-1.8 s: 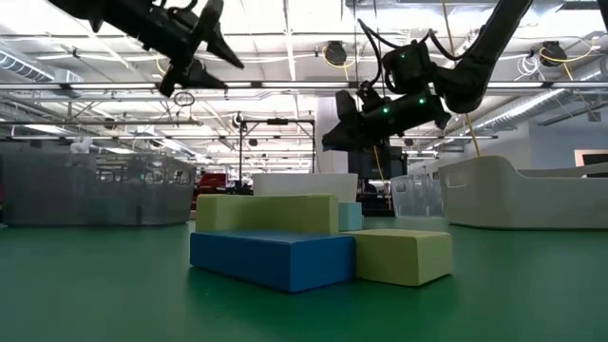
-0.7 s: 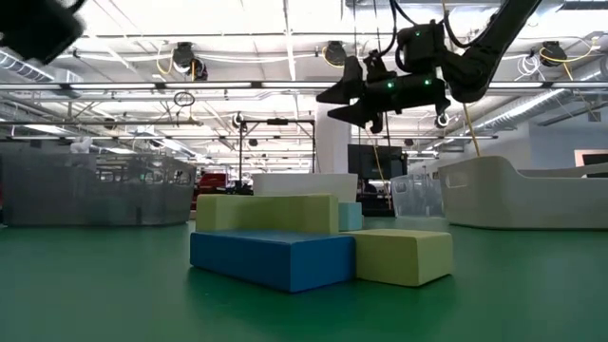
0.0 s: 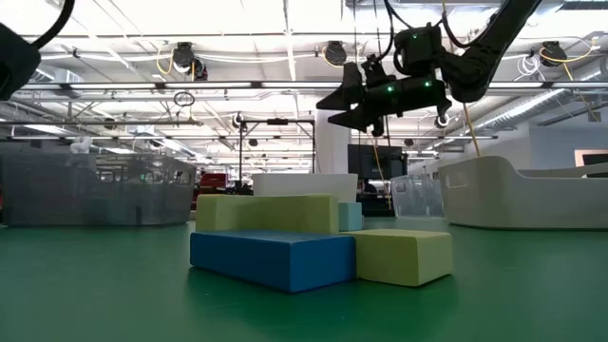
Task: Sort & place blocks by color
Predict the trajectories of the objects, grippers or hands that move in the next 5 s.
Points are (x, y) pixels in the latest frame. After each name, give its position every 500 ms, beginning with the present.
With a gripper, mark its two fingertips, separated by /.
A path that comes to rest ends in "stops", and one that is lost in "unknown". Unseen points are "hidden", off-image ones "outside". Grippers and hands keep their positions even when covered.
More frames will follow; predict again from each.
robot's right gripper: (317, 107)/(328, 121) (319, 122)/(330, 134) (316, 122)/(328, 136) (316, 122)/(328, 136) (316, 122)/(328, 136) (317, 124)/(328, 138) (316, 124)/(328, 138) (317, 128)/(329, 142) stops

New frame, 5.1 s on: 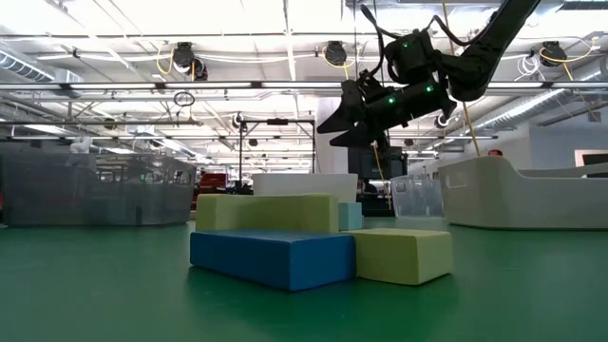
small blue block: hidden hidden hidden (199, 107) (263, 90) (289, 65) (303, 53) (305, 51) (307, 62) (325, 109) hidden
robot's left gripper: outside outside outside (135, 122)/(141, 117) (280, 89)/(288, 87) (299, 58)/(306, 57) (308, 55)/(314, 54) (310, 53)/(315, 52) (304, 55)/(313, 54) (293, 74)/(304, 73) (273, 113)/(287, 107)
robot's right gripper: (318, 132)/(330, 144) (318, 132)/(330, 144) (316, 123)/(328, 140) (321, 108)/(325, 136) (329, 82)/(328, 113) (313, 34)/(308, 65) (304, 42)/(302, 73) (299, 40)/(298, 67) (299, 45)/(298, 63) (313, 96)/(317, 111) (309, 141)/(318, 151)

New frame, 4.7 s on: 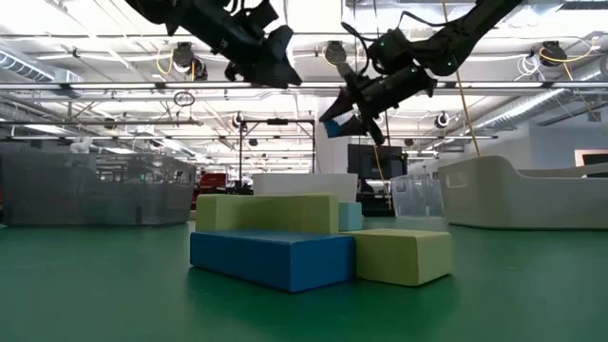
small plain wooden block: hidden hidden hidden hidden hidden hidden hidden hidden (292, 62) (294, 60) (325, 78)
robot's left gripper: (289, 88)/(301, 84) (253, 132)/(267, 128) (209, 163)/(214, 166) (192, 182)/(184, 186) (193, 219)/(183, 224) (187, 222)/(184, 225) (221, 161)/(225, 161) (284, 81)/(290, 76) (293, 62)/(298, 57) (296, 58)/(301, 52) (287, 74)/(299, 58)
robot's right gripper: (320, 122)/(326, 133) (307, 141)/(317, 152) (308, 123)/(321, 140) (313, 99)/(325, 118) (314, 102)/(326, 121) (316, 108)/(329, 126) (315, 104)/(327, 124) (295, 48)/(296, 70) (291, 40)/(292, 63) (288, 38)/(288, 49) (306, 66)/(307, 76)

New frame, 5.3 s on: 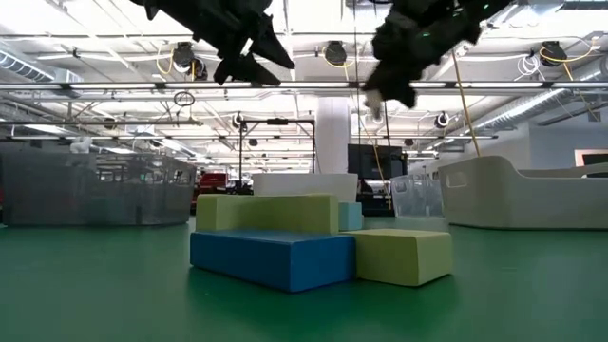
long plain wooden plank: hidden hidden hidden hidden hidden hidden (321, 143) (329, 109) (337, 80) (346, 72) (358, 90)
robot's left gripper: (281, 85)/(294, 70) (284, 120)/(293, 109) (296, 162)/(288, 164) (306, 198)/(292, 201) (298, 208)/(291, 210) (289, 239)/(288, 240) (301, 167)/(304, 165) (307, 122)/(313, 121) (322, 88)/(329, 88) (326, 76)/(333, 75) (324, 78)/(337, 73)
robot's right gripper: (359, 91)/(362, 101) (485, 107)/(487, 117) (509, 135)/(520, 151) (471, 130)/(480, 151) (469, 129)/(474, 150) (453, 124)/(456, 146) (427, 116)/(435, 140) (364, 75)/(379, 106) (346, 38)/(356, 73) (345, 58)/(351, 74) (348, 79)/(350, 83)

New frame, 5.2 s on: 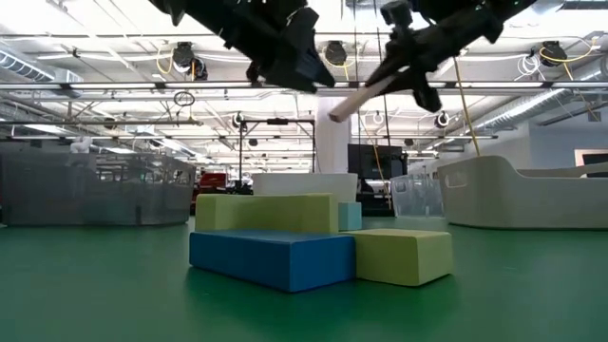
long plain wooden plank: (363, 97) (451, 98) (535, 119) (543, 150) (548, 172) stops
light teal cube: (348, 217) (348, 217) (348, 217) (348, 217) (347, 217) (351, 215) (359, 159) (282, 141) (204, 124) (158, 114) hidden
robot's left gripper: (318, 90)/(334, 84) (322, 118)/(331, 103) (332, 186)/(353, 172) (335, 207)/(357, 203) (328, 220)/(349, 220) (342, 212)/(355, 210) (355, 157)/(368, 150) (340, 49)/(351, 41) (268, 60)/(277, 56) (131, 140)/(138, 141) (104, 170)/(131, 173)
robot's right gripper: (365, 88)/(367, 92) (449, 87)/(451, 91) (533, 105)/(534, 109) (544, 139)/(547, 141) (537, 165)/(543, 168) (529, 158)/(539, 165) (461, 115)/(470, 131) (406, 40)/(411, 69) (402, 33)/(406, 63) (389, 40)/(390, 70) (386, 43)/(383, 74)

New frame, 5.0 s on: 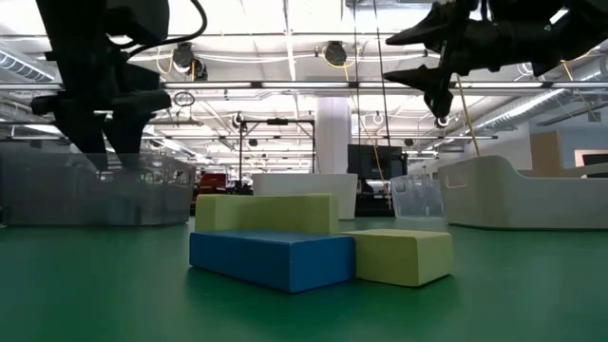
long lime green block: (267, 221) (267, 221) (267, 221) (267, 221) (267, 221) (266, 221) (264, 220) (265, 220) (266, 218) (275, 182) (287, 131)
large blue block: (273, 259) (273, 259) (273, 259) (273, 259) (273, 259) (273, 259) (273, 259) (273, 259) (291, 264) (318, 271) (319, 270)
robot's left gripper: (104, 170)/(131, 173) (125, 151)/(159, 148) (199, 111)/(226, 87) (206, 41)/outside (175, 11)/outside (167, 6)/outside (171, 8)/outside (178, 11)/outside (183, 14)/outside (185, 16)/outside (214, 41)/outside
robot's right gripper: (386, 43)/(383, 74) (376, 32)/(373, 63) (348, 25)/(349, 59) (326, 42)/(326, 81) (305, 104)/(306, 138) (305, 190)/(302, 205) (292, 202)/(295, 209) (285, 208)/(292, 214) (274, 241)/(284, 249) (282, 227)/(285, 231) (324, 127)/(328, 131)

